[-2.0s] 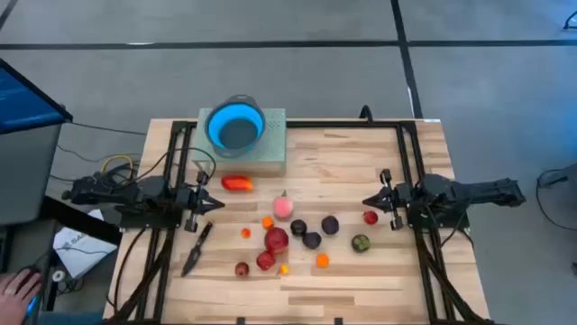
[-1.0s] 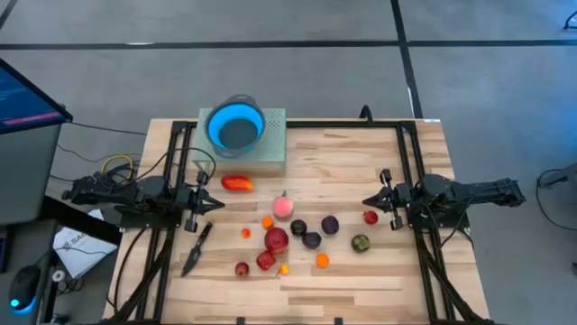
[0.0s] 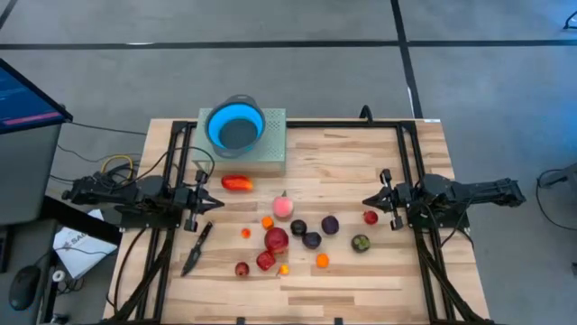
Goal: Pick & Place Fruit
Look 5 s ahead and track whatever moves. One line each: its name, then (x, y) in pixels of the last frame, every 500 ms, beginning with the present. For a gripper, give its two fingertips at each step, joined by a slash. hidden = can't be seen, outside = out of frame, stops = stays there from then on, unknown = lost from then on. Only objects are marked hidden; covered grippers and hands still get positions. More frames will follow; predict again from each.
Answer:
pink peach: (283, 206) (283, 206) (283, 206) (283, 206) (283, 206) (283, 205) (291, 202) (297, 199) (299, 197) stops
robot's left gripper: (224, 205)/(224, 205) (230, 207)/(230, 207) (263, 212)/(262, 216) (286, 199)/(287, 217) (282, 194)/(286, 212) (282, 197)/(286, 211) (292, 190)/(294, 206) (298, 186)/(299, 203) stops
robot's right gripper: (363, 201)/(363, 201) (363, 201)/(363, 201) (363, 201)/(363, 201) (363, 201)/(363, 201) (363, 201)/(363, 201) (363, 201)/(363, 201) (363, 201)/(363, 201) (377, 196)/(377, 196) (366, 202)/(366, 202) (314, 201)/(314, 186) (297, 206)/(295, 181)

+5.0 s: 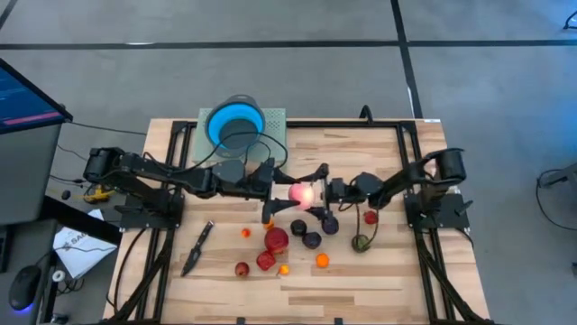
robot's left gripper: (301, 183)/(301, 202) (301, 183)/(301, 202) (301, 184)/(300, 203) (299, 183)/(299, 203) (284, 174)/(289, 193) (286, 186)/(289, 205) (286, 189)/(288, 208) (286, 190)/(287, 208) (307, 188)/(307, 207) (312, 182)/(315, 202) (307, 183)/(311, 203)
robot's right gripper: (297, 206)/(295, 181) (301, 208)/(297, 181) (304, 211)/(298, 184) (300, 210)/(296, 188) (305, 206)/(303, 185) (308, 205)/(304, 187) (304, 209)/(299, 189) (301, 208)/(298, 186) (332, 209)/(336, 188) (334, 214)/(341, 193) (333, 214)/(339, 193)

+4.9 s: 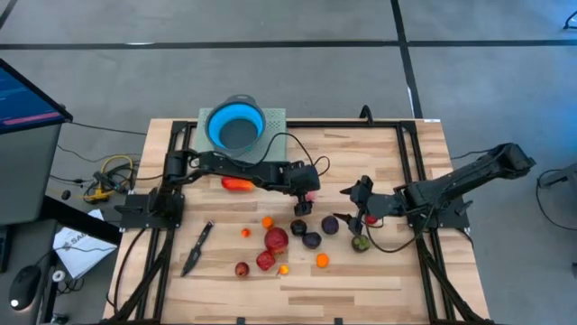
pink peach: (306, 195) (307, 195) (307, 195) (289, 162) (245, 118) (242, 116) (243, 118) stops
robot's left gripper: (308, 182)/(312, 202) (309, 183)/(313, 203) (308, 186)/(311, 202) (305, 156)/(309, 176) (234, 99)/(248, 111) (242, 109)/(254, 121) (243, 108)/(256, 122) (237, 99)/(253, 115) (238, 111)/(250, 134) (267, 197)/(269, 222) (268, 229)/(263, 252)
robot's right gripper: (333, 214)/(339, 193) (332, 214)/(339, 193) (332, 214)/(339, 193) (332, 214)/(338, 193) (327, 210)/(333, 188) (326, 206)/(332, 185) stops

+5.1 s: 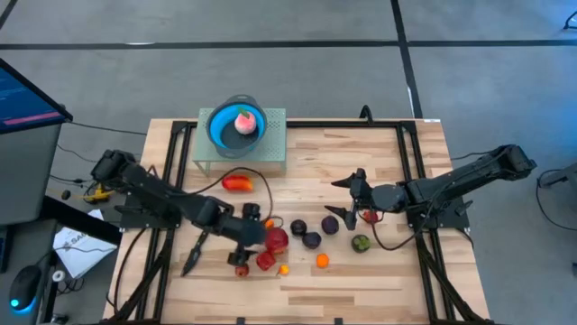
small red-orange fruit: hidden (245, 233) (245, 233) (245, 234) (254, 221) (255, 170) (230, 112) (230, 119) (228, 123) stops
robot's left gripper: (261, 228)/(256, 250) (238, 224)/(241, 241) (242, 221)/(246, 234) (247, 227)/(248, 236) (256, 231)/(257, 238) (258, 147)/(262, 155) (227, 108)/(233, 113) (227, 114)/(233, 119) (226, 118)/(234, 124) (222, 113)/(235, 123) (225, 124)/(233, 142)

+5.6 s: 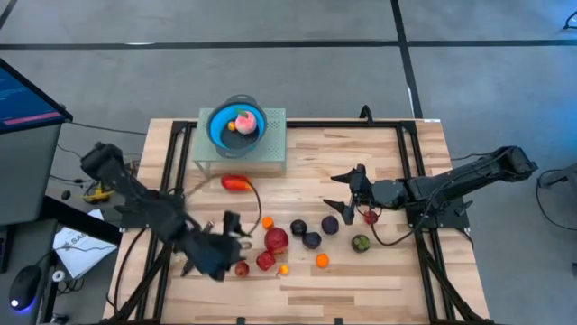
dark red plum: (242, 269) hidden (242, 269) (243, 268) (245, 268) (247, 267) (255, 274) stops
robot's left gripper: (251, 238)/(246, 258) (248, 260)/(242, 284) (246, 260)/(238, 282) (248, 262)/(242, 281) (248, 265)/(243, 281) (252, 240)/(251, 253) (252, 205)/(252, 217) (251, 230)/(248, 244) (252, 267)/(248, 285) (255, 270)/(253, 288) (259, 272)/(259, 288)
robot's right gripper: (323, 199)/(330, 179) (323, 199)/(330, 179) (323, 200)/(330, 179) (323, 200)/(330, 179) (323, 200)/(330, 179) (323, 200)/(330, 179) (323, 200)/(330, 179) (323, 200)/(330, 179) (323, 199)/(330, 178) (325, 214)/(329, 192) (326, 219)/(330, 196)

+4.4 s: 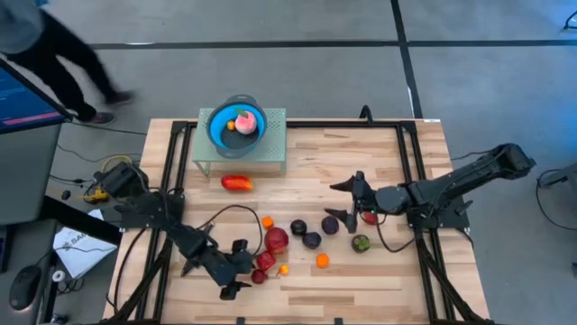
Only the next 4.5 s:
dark red plum: (259, 276) (259, 276) (259, 272) (260, 266) (267, 250) (274, 235) stops
robot's left gripper: (254, 269)/(251, 287) (259, 272)/(259, 289) (259, 275)/(259, 287) (261, 273)/(259, 287) (270, 241)/(270, 254) (278, 229)/(278, 243) stops
robot's right gripper: (324, 210)/(329, 189) (326, 219)/(330, 196) (326, 219)/(330, 196) (326, 219)/(330, 196) (317, 237)/(319, 214) (324, 231)/(329, 206) (323, 227)/(328, 201) (293, 245)/(295, 224) (277, 239)/(276, 228) (277, 239)/(275, 228)

